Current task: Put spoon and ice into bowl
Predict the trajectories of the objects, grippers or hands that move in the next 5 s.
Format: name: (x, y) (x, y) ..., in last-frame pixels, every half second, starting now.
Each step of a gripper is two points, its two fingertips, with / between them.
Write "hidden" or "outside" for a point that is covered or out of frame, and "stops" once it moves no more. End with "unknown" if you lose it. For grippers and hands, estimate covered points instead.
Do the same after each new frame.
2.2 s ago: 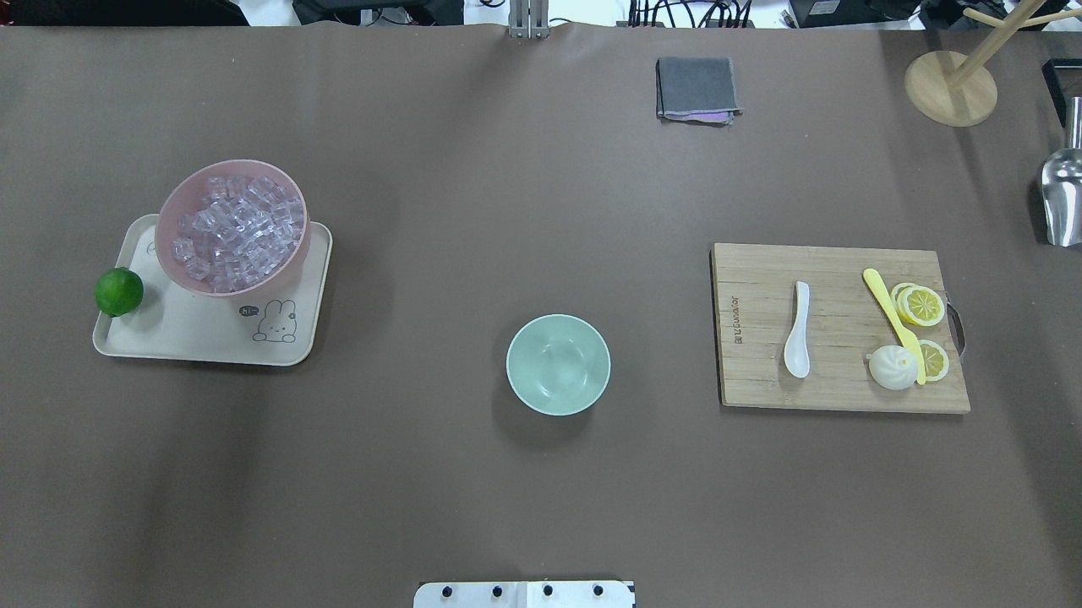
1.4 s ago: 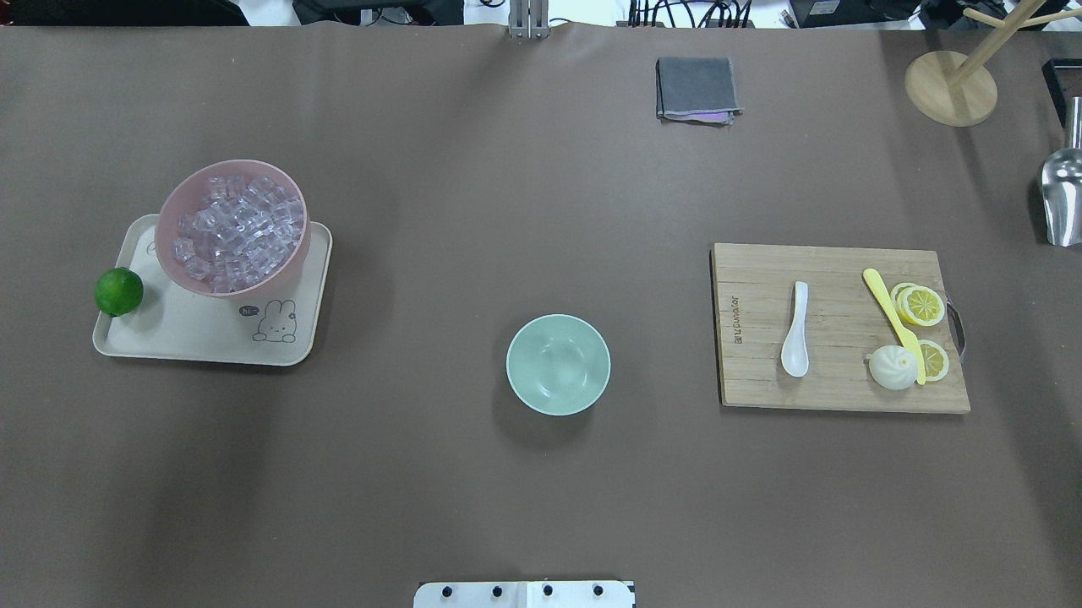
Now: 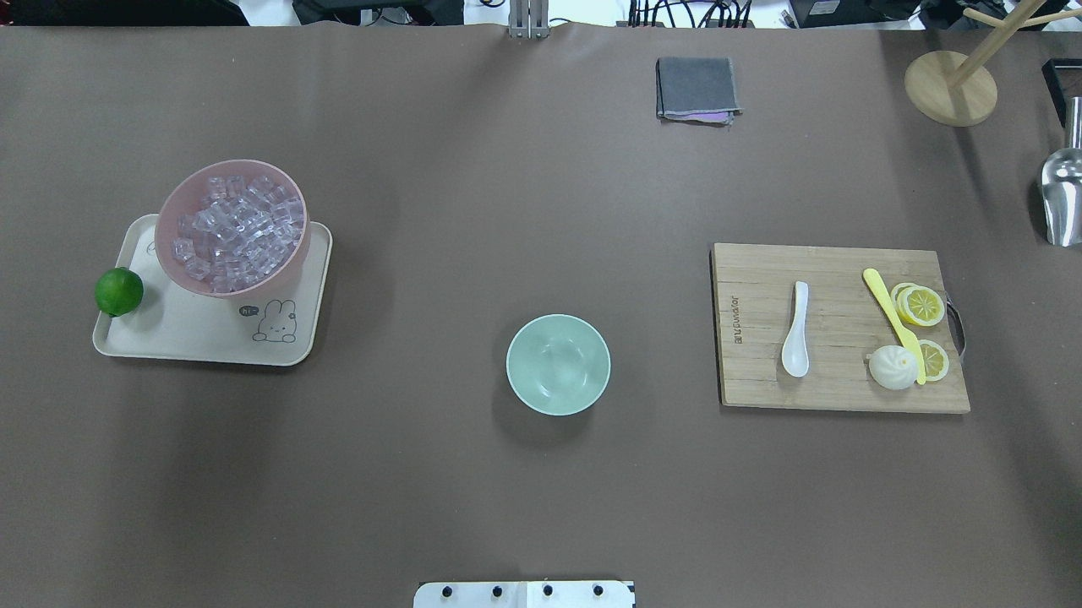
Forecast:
robot's left gripper: outside outside (28, 138)/(83, 169) (141, 171)/(197, 200) (183, 190)/(238, 217) (193, 200)/(234, 220) (192, 203)/(232, 223) (194, 204)/(230, 223) (201, 205)/(230, 219) (209, 207)/(224, 215) (222, 203)/(237, 211)
robot's right gripper: outside outside (983, 213)/(1040, 178) (904, 227)/(968, 198) stops

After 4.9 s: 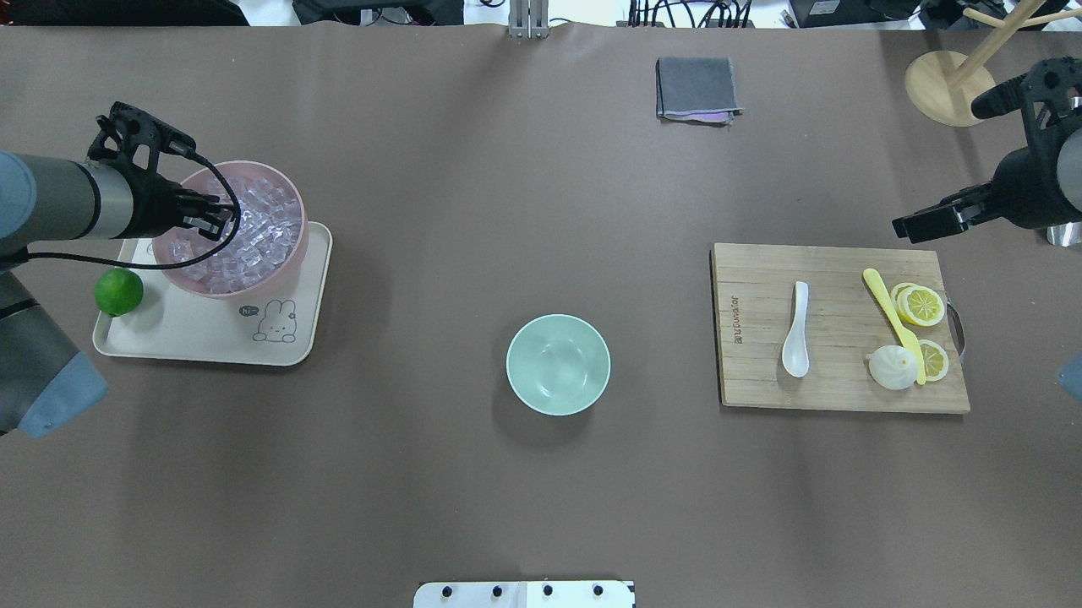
clear ice cube: (230, 220) (272, 209) (405, 253) (503, 344) (567, 403) (560, 383) (558, 384) (570, 385) stops
robot's left gripper: (219, 205)/(233, 213) (252, 189)/(267, 196) (394, 246)/(409, 249) (521, 365)/(538, 368) (550, 372)/(566, 375) (537, 357)/(554, 359) (533, 359)/(549, 361) (524, 351)/(564, 357) (444, 262)/(504, 269) (167, 153)/(224, 169) outside/(16, 161)
robot's right gripper: (898, 229)/(962, 200) (898, 228)/(962, 200) (895, 226)/(961, 206) (894, 225)/(961, 208) (892, 224)/(959, 206) (888, 224)/(955, 206) (887, 225)/(954, 207) (884, 227)/(950, 209) (859, 242)/(927, 231) (811, 272)/(879, 276) (786, 287)/(849, 298)

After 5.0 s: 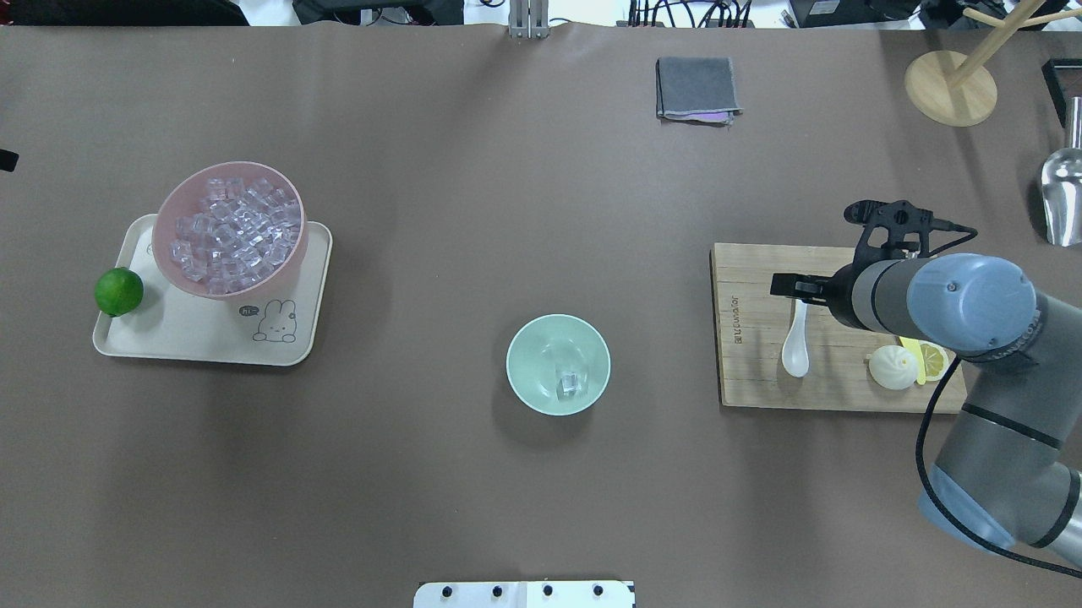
white soup spoon: (796, 333) (796, 333) (791, 332) (782, 330) (722, 334) hidden hidden hidden hidden hidden (563, 356)
robot's left gripper: outside/(13, 162) outside/(3, 165) outside/(4, 165) outside/(5, 164) outside/(5, 165) outside/(5, 168) outside/(4, 172) outside/(5, 172) outside/(5, 169) outside outside
robot's right gripper: (784, 288)/(846, 298) (777, 294)/(828, 303) (787, 303)/(807, 307) (780, 303)/(791, 306) (730, 294)/(741, 299) (653, 306)/(663, 314) (599, 296)/(608, 305) (597, 293)/(611, 307) (586, 269)/(639, 308) (626, 231)/(691, 263) (712, 208)/(786, 223)

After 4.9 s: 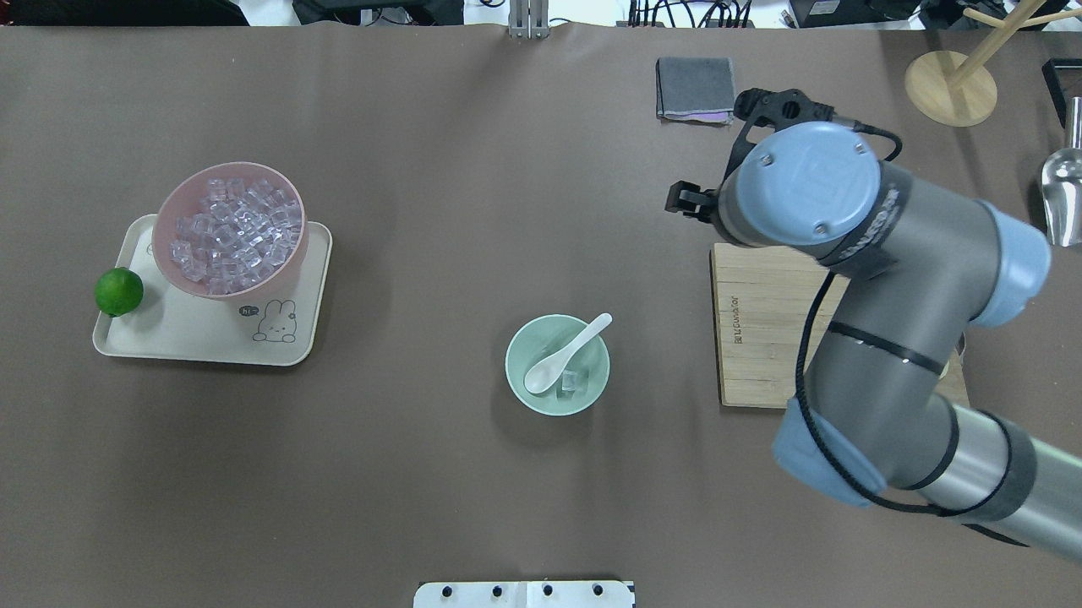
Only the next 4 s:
robot's right gripper: (690, 211)/(762, 230) (821, 204)/(899, 197) (1007, 213)/outside outside outside outside outside stops

